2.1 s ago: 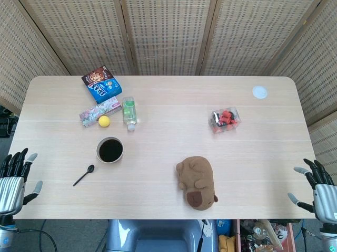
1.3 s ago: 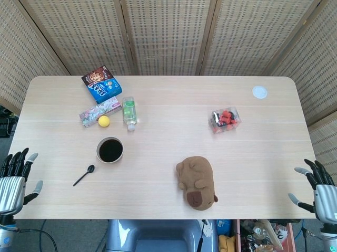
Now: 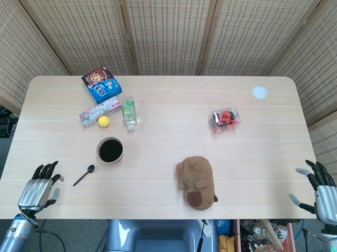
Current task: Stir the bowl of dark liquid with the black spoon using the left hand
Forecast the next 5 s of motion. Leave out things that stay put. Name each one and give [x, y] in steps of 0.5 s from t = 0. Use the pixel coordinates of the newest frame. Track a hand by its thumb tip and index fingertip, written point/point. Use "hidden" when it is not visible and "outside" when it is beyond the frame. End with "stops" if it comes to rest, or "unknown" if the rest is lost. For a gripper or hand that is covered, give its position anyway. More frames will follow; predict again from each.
black spoon: [85, 175] [85, 175] [85, 175] [84, 175] [82, 174] [78, 172] stops
left robot hand: [58, 188]/[63, 180] [68, 191]/[72, 180] [77, 190]/[79, 180] [81, 191]/[84, 180] [76, 189]/[78, 180] [67, 184]/[70, 173] [62, 177]/[66, 165] [66, 178]/[66, 167] [69, 177]/[69, 168] [71, 174]/[71, 168] [73, 174]/[73, 169]
right robot hand: [290, 195]/[296, 170] [291, 195]/[298, 170] [293, 196]/[300, 171] [295, 197]/[302, 172] [295, 197]/[302, 173] [295, 198]/[302, 173] [296, 198]/[303, 174] [297, 198]/[304, 174] [299, 199]/[307, 174] stops

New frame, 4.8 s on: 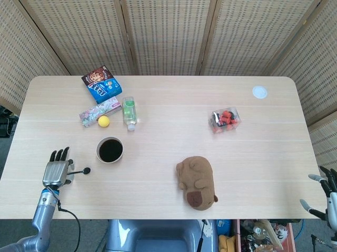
black spoon: [78, 172] [78, 172] [78, 172] [78, 172] [77, 172] [74, 167] [72, 154] [84, 143] [102, 143] [106, 142] [110, 144]
left robot hand: [73, 174]/[73, 169] [73, 173]/[74, 170] [74, 173]/[74, 170] [75, 173]/[75, 170] [73, 172]/[73, 170] [70, 167]/[70, 165] [66, 154]/[68, 150] [81, 142]/[83, 140] [100, 142]/[102, 139] [105, 142]/[107, 140] [109, 144]/[111, 141]
right robot hand: [301, 200]/[309, 175] [301, 201]/[310, 176] [302, 202]/[310, 177] [302, 202]/[310, 177] [301, 201]/[309, 177] [301, 201]/[309, 177] [299, 201]/[308, 176] [302, 203]/[311, 179] [303, 204]/[313, 180] [305, 205]/[316, 182] [307, 206]/[318, 182]

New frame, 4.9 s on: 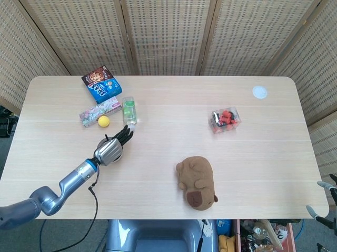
left robot hand: [108, 144]/[111, 142] [110, 142]/[113, 140] [107, 142]/[109, 140] [108, 143]/[110, 141] [108, 143]/[110, 141] [106, 142]/[108, 140] [109, 142]/[112, 140] [107, 140]/[110, 138] [102, 140]/[105, 138] [103, 141]/[107, 139] [104, 143]/[112, 137]

